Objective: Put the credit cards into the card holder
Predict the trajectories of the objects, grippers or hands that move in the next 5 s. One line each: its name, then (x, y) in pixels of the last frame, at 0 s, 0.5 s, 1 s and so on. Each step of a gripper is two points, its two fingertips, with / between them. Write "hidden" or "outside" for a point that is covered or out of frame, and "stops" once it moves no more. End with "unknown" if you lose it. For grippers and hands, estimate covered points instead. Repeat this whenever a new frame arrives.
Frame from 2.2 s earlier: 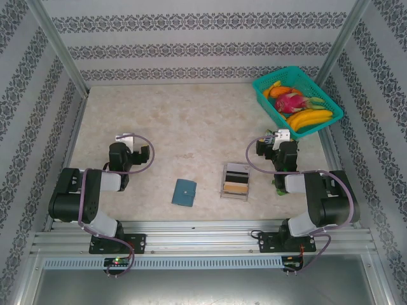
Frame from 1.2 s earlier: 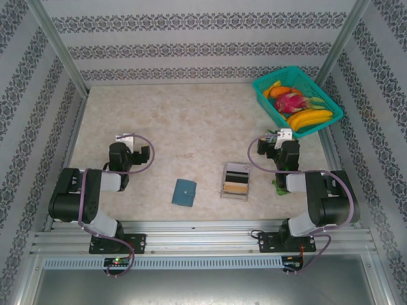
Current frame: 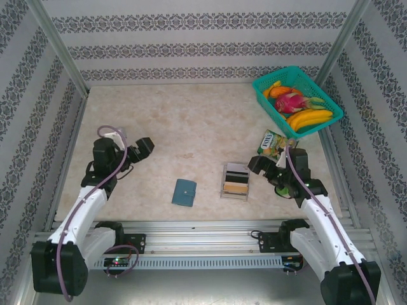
clear tray of cards: (236, 181) (234, 180) (221, 176) (209, 175) (209, 175) (209, 175) (209, 162) (209, 156) stops
white credit card with black stripe: (238, 168) (236, 167) (223, 164) (207, 163) (207, 163) (207, 163) hidden hidden (215, 146) stops
robot's left gripper: (137, 148)/(152, 141) (154, 165)/(169, 160) (156, 169)/(171, 163) (155, 170)/(171, 164) (180, 166)/(193, 161) (198, 162)/(207, 156) (211, 141)/(220, 135) (199, 134)/(211, 126) (165, 164)/(173, 160) (168, 182)/(175, 177) (171, 188)/(180, 183)
robot's right gripper: (250, 163)/(266, 174) (234, 182)/(249, 193) (216, 172)/(230, 184) (214, 170)/(231, 176) (215, 198)/(231, 195) (212, 190)/(225, 186) (209, 176)/(222, 176) (209, 165)/(225, 166) (199, 178)/(206, 177) (191, 189)/(194, 189) (192, 190)/(195, 191)

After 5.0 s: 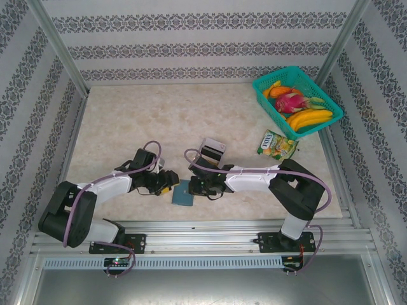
teal card holder: (184, 193) (185, 189) (187, 186) (187, 184) (187, 183) (187, 183) (187, 184) (189, 185) (191, 186) stops
robot's left gripper: (171, 189)/(180, 183) (176, 190)/(178, 188) (180, 182)/(181, 182) (181, 179)/(182, 179) (181, 179)/(181, 179) (182, 179)/(182, 179) (181, 180)/(182, 179) (174, 181)/(183, 176) (181, 180)/(192, 176) (183, 185)/(186, 184) (182, 185)/(183, 185)
robot's right gripper: (192, 190)/(195, 191) (192, 190)/(195, 191) (191, 185)/(197, 186) (185, 182)/(194, 184) (187, 180)/(192, 181) (204, 183)/(210, 184) (202, 183)/(202, 183) (203, 176)/(203, 177) (199, 177)/(200, 177) (200, 177)/(200, 177) (221, 186)/(225, 187)

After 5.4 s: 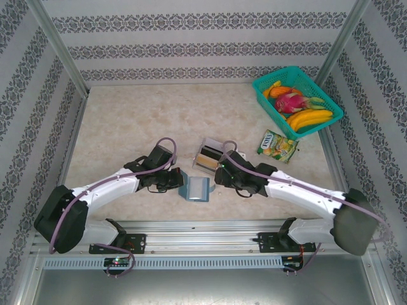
robot's left gripper: (182, 184)/(183, 183) (182, 184)/(183, 184) (181, 185)/(182, 185) (179, 187)/(180, 186) (176, 185)/(178, 184) (174, 186)/(175, 185) (180, 186)/(180, 186) (178, 188)/(178, 188) (174, 189)/(176, 189) (164, 182)/(172, 181) (186, 177)/(188, 177)
robot's right gripper: (219, 177)/(230, 179) (194, 181)/(200, 182) (200, 186)/(208, 188) (193, 183)/(200, 185) (183, 183)/(190, 185) (182, 181)/(184, 182) (196, 178)/(202, 180) (206, 183)/(209, 184) (214, 187)/(217, 187) stops

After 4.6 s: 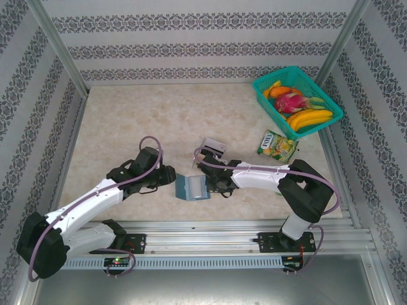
robot's left gripper: (167, 177)/(174, 175) (184, 179)/(186, 179) (178, 188)/(179, 188) (180, 171)/(189, 169) (187, 166)/(196, 163) (192, 162)/(199, 159) (194, 160)/(200, 158) (192, 162)/(198, 160) (192, 162)/(199, 160) (197, 157)/(206, 153) (199, 159)/(205, 155)
robot's right gripper: (214, 187)/(217, 187) (213, 186)/(216, 187) (214, 187)/(216, 187) (215, 165)/(222, 166) (218, 153)/(226, 151) (217, 144)/(227, 139) (219, 144)/(229, 139) (223, 142)/(232, 136) (224, 140)/(232, 136) stops

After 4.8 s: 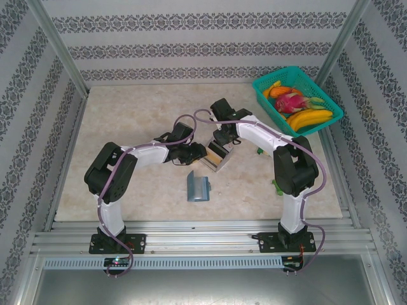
white credit card with black stripe: (223, 144) (223, 144) (222, 144) (222, 144) (222, 144) (222, 143) (225, 137) (221, 142) (219, 141) (217, 139) (216, 136)
robot's left gripper: (199, 159)/(205, 155) (199, 159)/(205, 155) (199, 159)/(205, 155) (199, 158)/(205, 155) (199, 158)/(205, 155) (199, 158)/(205, 155) (195, 157)/(205, 153) (205, 143)/(213, 137) (211, 138)/(213, 134) stops
robot's right gripper: (223, 139)/(231, 134) (220, 141)/(229, 135) (221, 140)/(229, 134) (222, 138)/(228, 134) (223, 137)/(224, 136) (222, 136)/(222, 136) (226, 129)/(226, 129) (228, 137)/(228, 137) (224, 138)/(224, 138) (223, 134)/(223, 135) (222, 133)/(222, 133)

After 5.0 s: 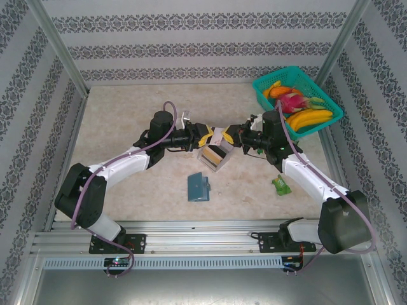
white credit card with black stripe: (216, 136) (215, 134) (208, 128) (208, 129) (214, 126) (224, 127) (223, 140) (222, 143) (223, 144) hidden hidden
robot's left gripper: (212, 137)/(213, 133) (212, 132)/(212, 132) (204, 128)/(204, 127) (204, 129)/(204, 128) (201, 141)/(203, 129) (192, 154)/(201, 146) (195, 155)/(203, 148) (196, 157)/(203, 151) stops
robot's right gripper: (222, 133)/(222, 133) (222, 131)/(222, 132) (219, 125)/(220, 132) (210, 125)/(211, 130) (219, 126)/(219, 126) (225, 130)/(225, 130) (223, 138)/(223, 138) (223, 141)/(226, 139) (220, 142)/(225, 140) (217, 149)/(222, 145) (217, 149)/(222, 145)

